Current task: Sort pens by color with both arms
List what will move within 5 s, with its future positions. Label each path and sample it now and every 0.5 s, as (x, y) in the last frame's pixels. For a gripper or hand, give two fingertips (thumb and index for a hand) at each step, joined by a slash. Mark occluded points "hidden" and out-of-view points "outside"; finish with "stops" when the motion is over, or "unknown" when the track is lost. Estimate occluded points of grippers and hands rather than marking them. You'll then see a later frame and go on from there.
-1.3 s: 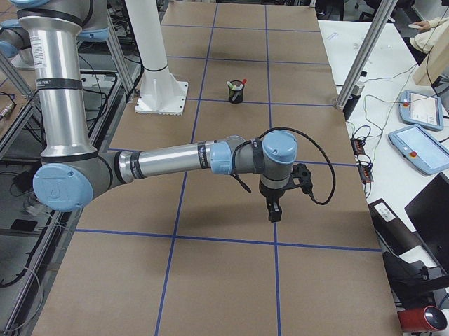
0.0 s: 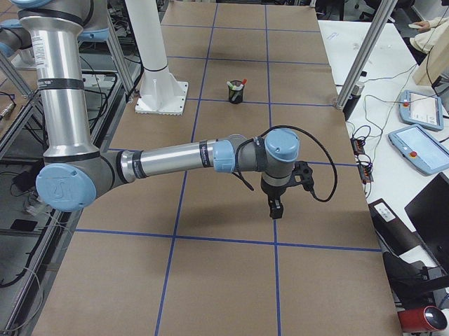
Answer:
robot's right gripper: (273, 181)/(279, 204) (290, 140)/(295, 160) (291, 111)/(293, 129) (282, 95)/(284, 112) (271, 86)/(270, 102) (263, 76)/(263, 92) (254, 76)/(253, 91) (247, 79)/(246, 92) (246, 81)/(244, 92) (242, 83)/(240, 92) (240, 83)/(238, 91)

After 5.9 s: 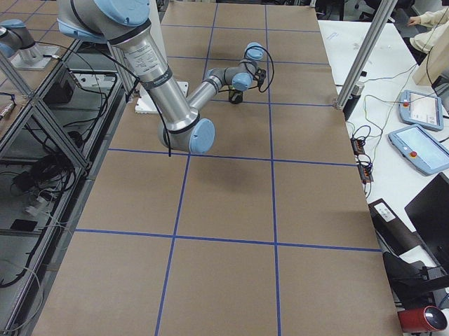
human hand: (411, 20)/(408, 25) (409, 23)/(405, 27) (406, 25)/(402, 29) stops

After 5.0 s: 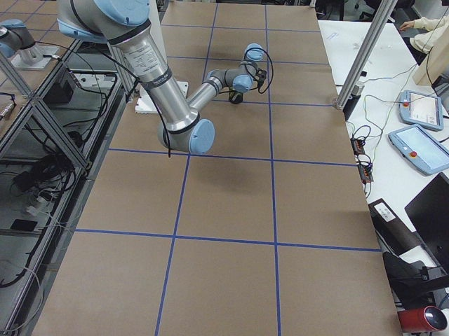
robot's right gripper: (239, 84)/(237, 91) (239, 84)/(237, 90) (239, 84)/(237, 90) (239, 85)/(237, 89) (239, 85)/(237, 89) (238, 86)/(237, 89) (238, 85)/(237, 88) (239, 82)/(238, 85) (239, 81)/(238, 84) (242, 79)/(241, 82) (255, 76)/(254, 79)

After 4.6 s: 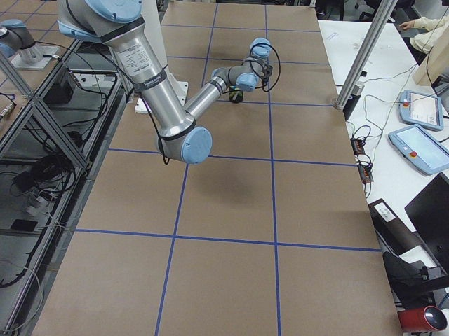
blue marker: hidden hidden hidden (285, 94) (282, 99) (280, 104) (278, 108) (277, 112) (275, 116) stops
robot's left gripper: outside outside outside (265, 18)/(267, 21) (256, 39)/(258, 43) (253, 51)/(255, 56) (252, 59)/(253, 64) (248, 64)/(248, 70) (245, 68)/(245, 74) (243, 72)/(243, 78) (242, 75)/(241, 80)
robot's right gripper: (243, 78)/(242, 81) (259, 76)/(258, 79) (281, 82)/(280, 85) (285, 86)/(285, 89) (283, 89)/(283, 92) (278, 95)/(277, 98) (275, 100)/(275, 102) (270, 103)/(270, 105) (268, 103)/(268, 107) (269, 101)/(269, 109) (275, 100)/(275, 110)

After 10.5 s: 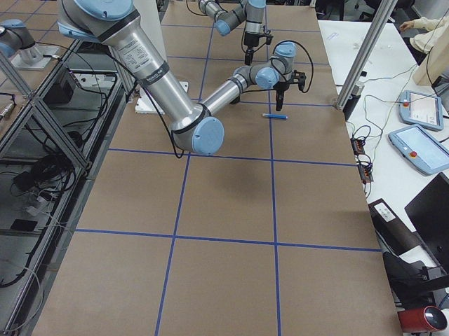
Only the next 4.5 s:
white marker with red cap: hidden hidden hidden hidden (283, 85) (281, 90) (280, 96) (281, 105) (282, 111) (282, 113)
robot's left gripper: (245, 73)/(245, 74) (258, 63)/(257, 64) (276, 69)/(275, 69) (286, 73)/(286, 74) (290, 77)/(290, 78) (288, 81)/(289, 82) (284, 86)/(284, 87) (281, 88)/(281, 89) (280, 87)/(280, 90) (280, 77)/(280, 80)
robot's right gripper: (278, 97)/(278, 110) (277, 94)/(276, 107) (273, 86)/(271, 100) (266, 80)/(263, 94) (259, 76)/(255, 91) (254, 73)/(249, 88) (252, 72)/(247, 86) (252, 72)/(247, 86) (252, 71)/(247, 86) (251, 68)/(246, 82)

